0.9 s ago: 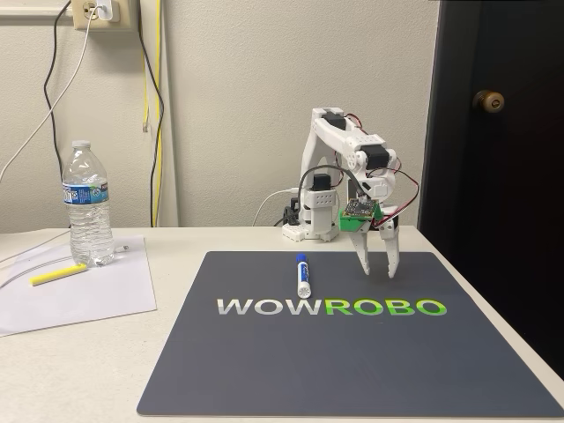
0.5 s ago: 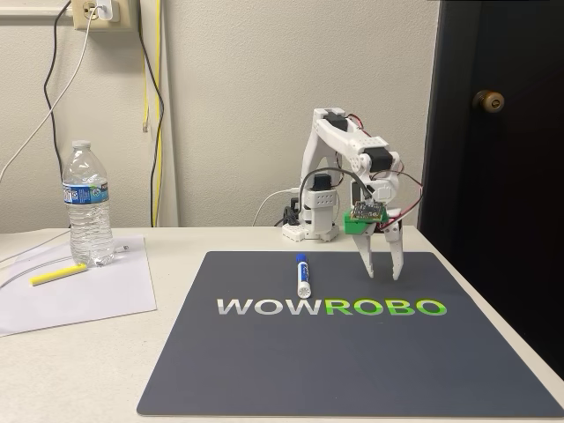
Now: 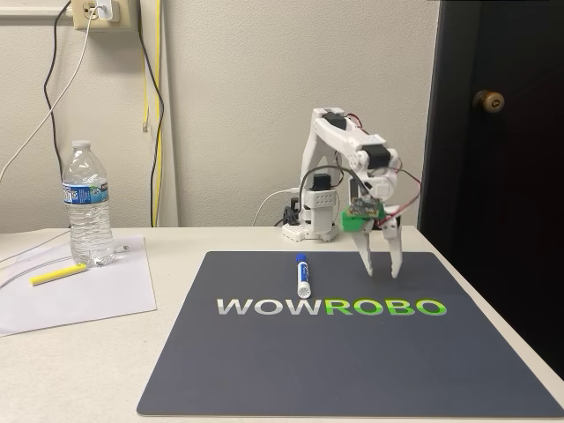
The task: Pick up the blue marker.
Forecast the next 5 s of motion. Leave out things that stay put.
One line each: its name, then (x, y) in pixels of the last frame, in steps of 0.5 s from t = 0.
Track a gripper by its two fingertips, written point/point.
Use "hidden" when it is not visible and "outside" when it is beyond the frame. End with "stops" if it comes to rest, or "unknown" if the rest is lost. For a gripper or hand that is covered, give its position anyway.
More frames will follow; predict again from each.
blue and white marker: (303, 276) (303, 276) (303, 276) (303, 276) (303, 276) (303, 276) (303, 276) (300, 276) (301, 274) (312, 231) (324, 185)
white robot gripper: (370, 275)/(394, 278) (357, 263)/(381, 264) (327, 250)/(351, 252) (293, 247)/(319, 249) (283, 264)/(323, 265) (283, 275)/(327, 275) (287, 279)/(320, 282) (291, 279)/(306, 283) (293, 278)/(308, 281) (303, 235)/(316, 235) (317, 192)/(322, 182)

